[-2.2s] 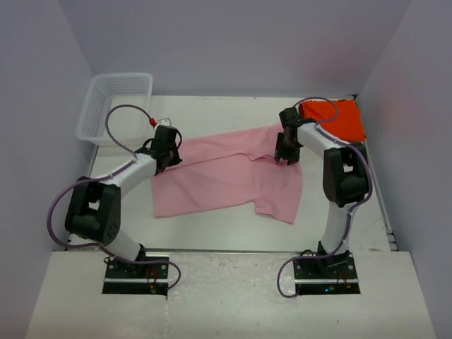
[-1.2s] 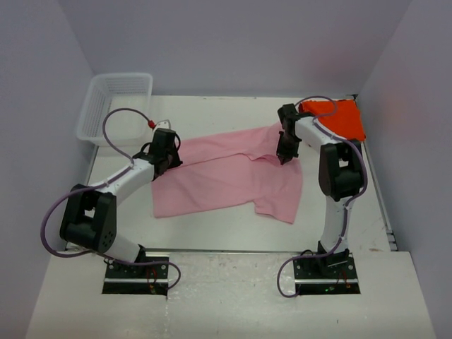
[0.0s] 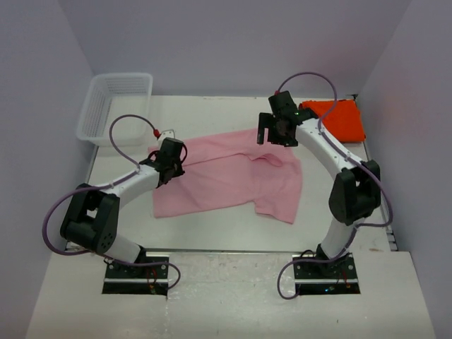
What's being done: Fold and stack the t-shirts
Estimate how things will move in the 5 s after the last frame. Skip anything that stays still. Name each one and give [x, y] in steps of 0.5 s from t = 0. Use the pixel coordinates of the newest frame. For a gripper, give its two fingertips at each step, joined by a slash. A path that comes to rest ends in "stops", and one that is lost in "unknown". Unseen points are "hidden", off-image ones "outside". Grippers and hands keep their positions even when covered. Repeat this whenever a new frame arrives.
robot's left gripper: [173, 170]/[178, 169] [178, 177]/[183, 176] [180, 180]/[186, 179] [179, 182]/[185, 181] [179, 181]/[186, 180] [178, 186]/[185, 185] [172, 198]/[182, 196] [157, 217]/[164, 214] [151, 219]/[165, 212] [154, 216]/[161, 213] [162, 214]/[162, 214]
robot's right gripper: [262, 143]/[285, 145] [285, 190]/[307, 196] [286, 214]/[299, 221] [286, 217]/[296, 225] [288, 220]/[295, 225] [290, 221]/[291, 222] [294, 209]/[294, 209] stops

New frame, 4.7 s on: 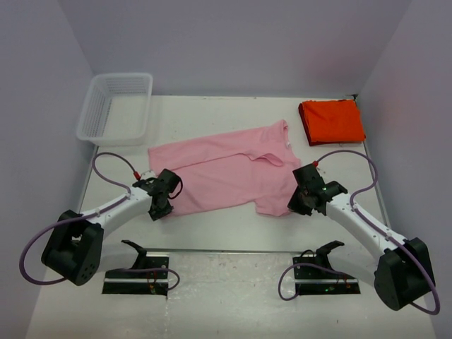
pink t-shirt: [230, 171] [230, 171] [230, 172] [229, 165] [228, 161] [228, 159] stops
robot's left gripper: [159, 216]/[163, 214] [161, 215]/[161, 215] [157, 215]/[157, 215] [161, 196]/[161, 196] [152, 188]/[152, 188] [156, 169]/[156, 169] [153, 170]/[157, 168] [164, 146]/[168, 145] [192, 171]/[192, 171] [186, 168]/[186, 168] [183, 166]/[183, 166]
robot's right gripper: [291, 209]/[291, 209] [294, 208]/[294, 208] [301, 201]/[301, 201] [296, 173]/[296, 173] [294, 155]/[294, 155] [296, 146]/[296, 146] [290, 142]/[293, 143] [291, 124]/[297, 125] [288, 142]/[288, 142] [263, 151]/[263, 151] [262, 160]/[266, 160]

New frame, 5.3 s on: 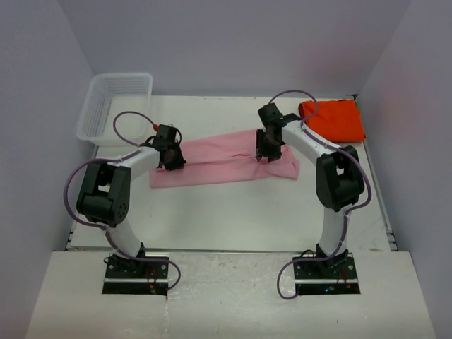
pink t-shirt: [228, 157] [228, 157] [227, 157] [227, 157] [227, 157] [227, 157] [227, 157] [225, 158] [223, 163] [220, 168] [228, 178]
robot's left gripper: [183, 166]/[183, 166] [183, 163]/[183, 163] [182, 167]/[182, 167] [182, 158]/[183, 158] [165, 170]/[174, 167] [168, 164]/[168, 164] [171, 153]/[171, 153] [170, 152]/[170, 152] [167, 155]/[167, 155] [165, 169]/[165, 169] [178, 186]/[178, 186]
robot's right gripper: [259, 161]/[267, 161] [258, 159]/[259, 159] [250, 130]/[270, 132] [253, 154]/[255, 154] [255, 168]/[263, 168] [247, 176]/[247, 176] [227, 168]/[227, 168] [223, 178]/[223, 178] [228, 188]/[228, 188] [245, 190]/[245, 190] [265, 169]/[265, 169]

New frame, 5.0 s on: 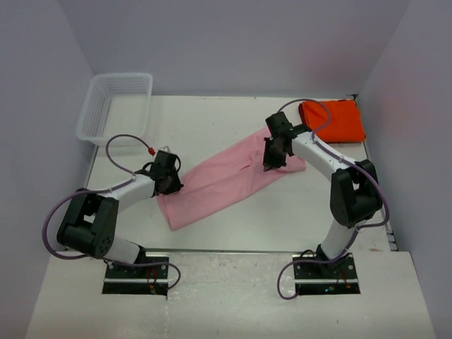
pink t-shirt: [228, 178] [229, 182] [229, 182] [229, 182] [224, 171] [201, 167] [200, 167] [199, 167] [200, 169] [206, 170] [219, 165]
robot's left gripper: [179, 188]/[179, 188] [183, 173]/[184, 173] [243, 159]/[243, 159] [266, 173]/[266, 173] [257, 154]/[257, 154] [229, 143]/[229, 143] [229, 143]/[229, 143] [228, 143]/[228, 143] [225, 143]/[225, 143] [227, 141]/[227, 141] [239, 138]/[239, 138]
robot's right gripper: [265, 170]/[265, 170] [270, 166]/[270, 166] [269, 162]/[269, 162] [271, 168]/[271, 168] [271, 176]/[271, 176] [222, 194]/[231, 193] [203, 212]/[211, 209] [190, 216]/[190, 216] [203, 233]/[203, 233] [220, 229]/[220, 229] [235, 223]/[235, 223]

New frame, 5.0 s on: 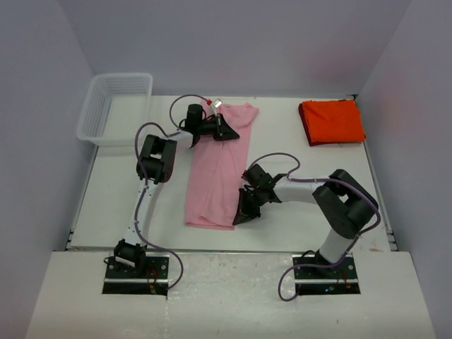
pink t-shirt: [220, 165] [225, 167] stops
robot's left gripper: [239, 138]/[239, 138] [246, 138]/[247, 138] [229, 119]/[238, 119] [193, 202]/[197, 202] [195, 213]/[203, 214] [204, 234]/[212, 235] [207, 227]/[215, 229] [206, 227]/[214, 229] [206, 227]/[210, 228] [207, 228]/[207, 228] [206, 227]/[207, 227]
robot's right gripper: [235, 223]/[235, 223] [247, 218]/[247, 218] [245, 220]/[256, 219] [247, 225]/[259, 224] [248, 226]/[261, 225] [250, 218]/[263, 219] [254, 216]/[266, 217] [257, 215]/[270, 216] [257, 215]/[269, 217] [254, 221]/[267, 221] [243, 221]/[255, 221]

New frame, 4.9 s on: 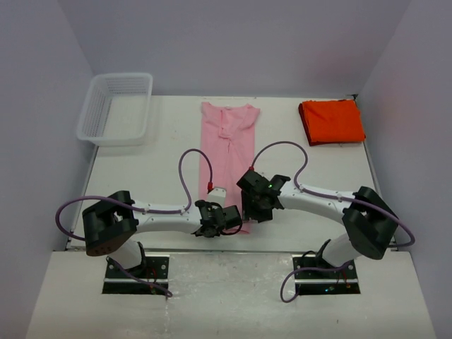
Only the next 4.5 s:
robot's right gripper: [245, 221]/[257, 221] [240, 223]/[250, 222] [234, 224]/[244, 223] [238, 231]/[247, 229] [240, 231]/[249, 229] [245, 228]/[246, 228] [245, 229]/[250, 229] [248, 227]/[248, 227] stops

